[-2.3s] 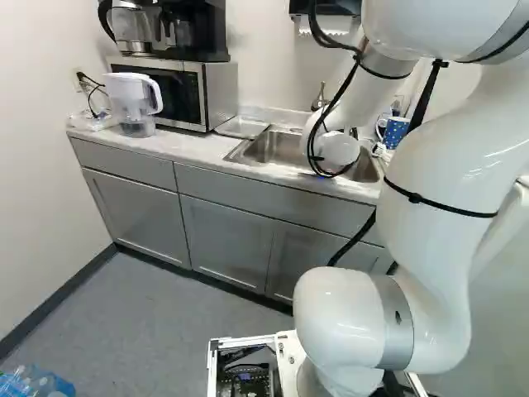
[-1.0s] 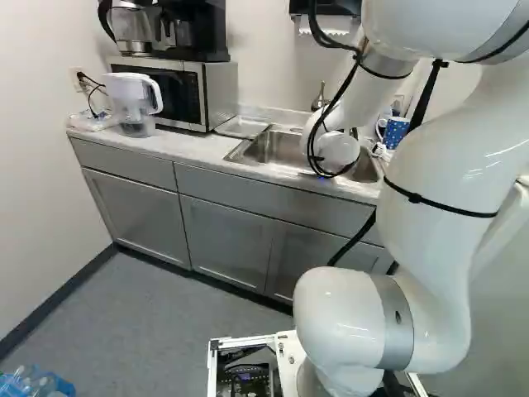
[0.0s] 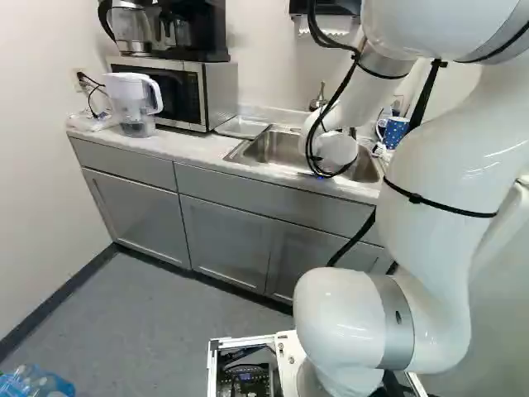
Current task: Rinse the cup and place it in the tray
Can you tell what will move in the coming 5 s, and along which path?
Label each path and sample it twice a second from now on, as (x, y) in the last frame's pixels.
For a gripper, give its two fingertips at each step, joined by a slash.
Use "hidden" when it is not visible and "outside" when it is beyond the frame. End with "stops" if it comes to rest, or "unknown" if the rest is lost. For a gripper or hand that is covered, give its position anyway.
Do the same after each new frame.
dark plastic cup: hidden hidden hidden hidden hidden (280, 118) (279, 109) (279, 109) (279, 108) (278, 106) (276, 104)
robot gripper: (305, 131)/(325, 135) (296, 131)/(316, 134) (285, 128)/(305, 131) (278, 124)/(298, 126) (275, 118)/(294, 120) (271, 112)/(291, 115) (269, 103)/(289, 105) (270, 101)/(289, 107) (272, 98)/(287, 110) (275, 95)/(283, 112) (276, 93)/(280, 112)

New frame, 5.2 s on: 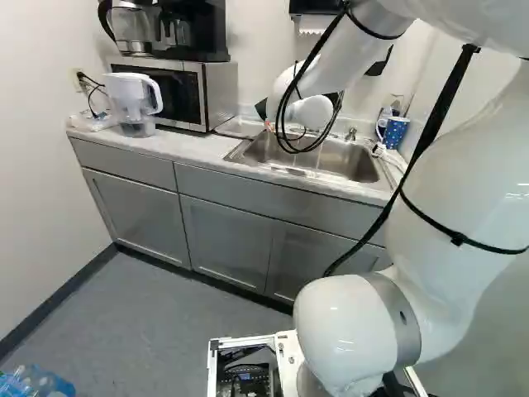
robot gripper: (277, 92)/(279, 112) (279, 91)/(275, 110) (281, 91)/(273, 109) (283, 92)/(270, 107) (285, 93)/(269, 104) (286, 94)/(269, 102) (286, 94)/(269, 102) (286, 94)/(269, 103) (284, 93)/(269, 105) (283, 92)/(271, 108) (280, 91)/(274, 110)

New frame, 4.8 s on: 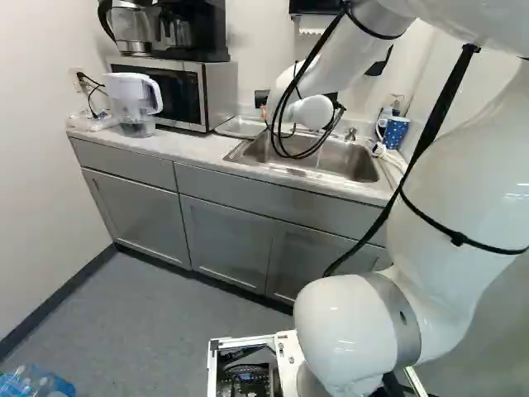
robot gripper: (281, 91)/(273, 109) (279, 91)/(275, 111) (277, 92)/(279, 112) (275, 94)/(282, 111) (273, 97)/(285, 111) (270, 100)/(288, 108) (269, 103)/(289, 104) (269, 103)/(289, 104) (269, 103)/(289, 104) (266, 103)/(286, 104) (260, 102)/(280, 102)

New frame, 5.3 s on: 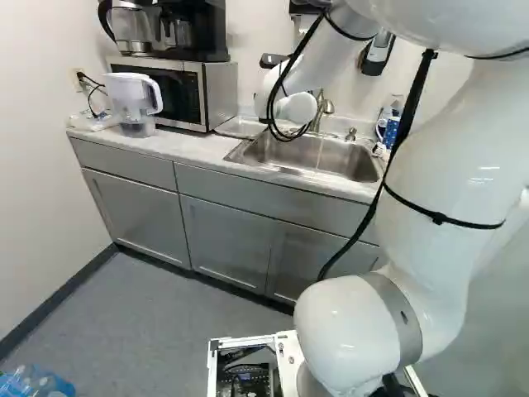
dark plastic cup: (266, 106) (259, 108) (250, 112) (247, 114) stops
robot gripper: (257, 101)/(276, 102) (250, 103)/(269, 103) (241, 107)/(260, 108) (239, 109)/(257, 110) (236, 112)/(254, 112) (234, 111)/(257, 112) (230, 110)/(260, 112) (229, 107)/(261, 108) (229, 99)/(261, 101) (229, 92)/(261, 93) (232, 86)/(264, 87)

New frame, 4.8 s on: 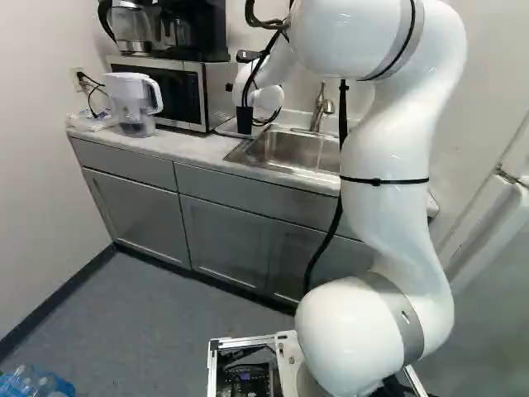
robot gripper: (229, 88)/(261, 89) (236, 83)/(268, 84) (243, 78)/(276, 79) (254, 73)/(286, 74) (265, 69)/(297, 71) (276, 67)/(308, 68) (287, 69)/(315, 70) (297, 74)/(320, 75) (307, 79)/(326, 80) (314, 81)/(329, 81) (314, 80)/(330, 80)

